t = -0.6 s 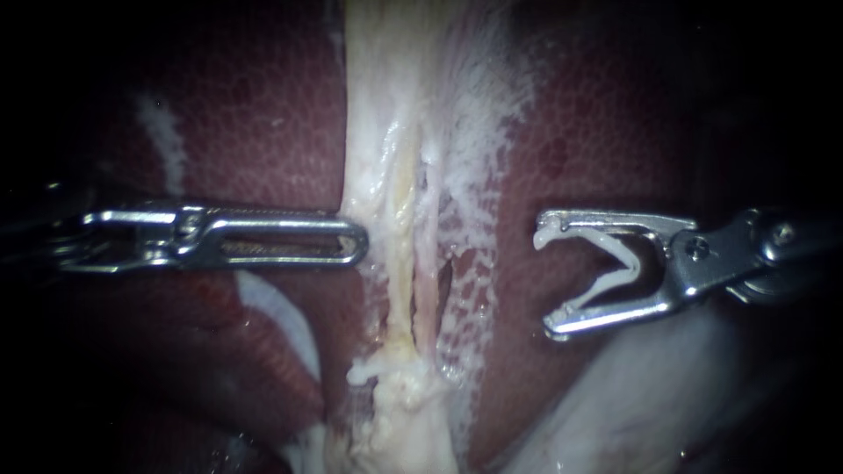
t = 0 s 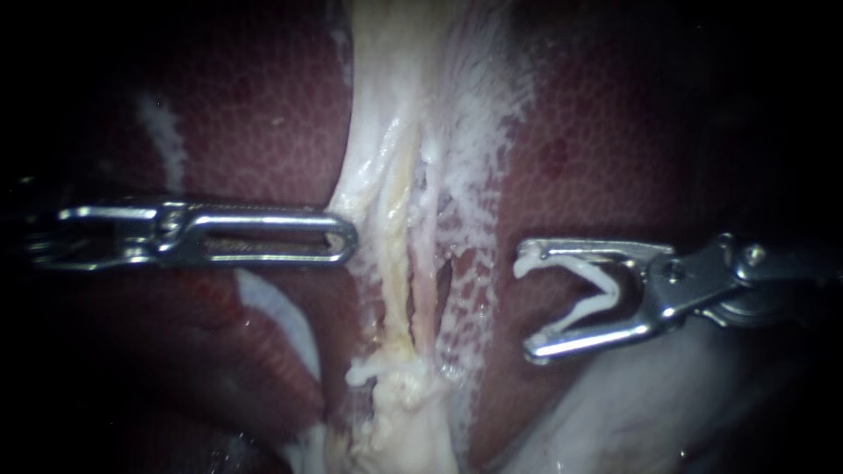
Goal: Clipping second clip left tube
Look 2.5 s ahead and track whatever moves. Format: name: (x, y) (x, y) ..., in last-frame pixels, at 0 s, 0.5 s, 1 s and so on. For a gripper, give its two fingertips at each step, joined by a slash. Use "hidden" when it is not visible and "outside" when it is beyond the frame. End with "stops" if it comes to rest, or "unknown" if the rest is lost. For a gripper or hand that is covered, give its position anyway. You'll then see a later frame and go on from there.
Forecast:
white surgical clip: (572, 291) (466, 330) (441, 329) (400, 355) (374, 361) (362, 367)
left gripper: (357, 237)/(350, 242) (336, 236)/(329, 242) (336, 240)/(329, 245) (337, 242)/(331, 248) stops
right gripper: (519, 246)/(528, 355) (427, 290)/(425, 383) (400, 291)/(402, 381) (367, 323)/(361, 411) (337, 328)/(331, 411) (317, 338)/(321, 413)

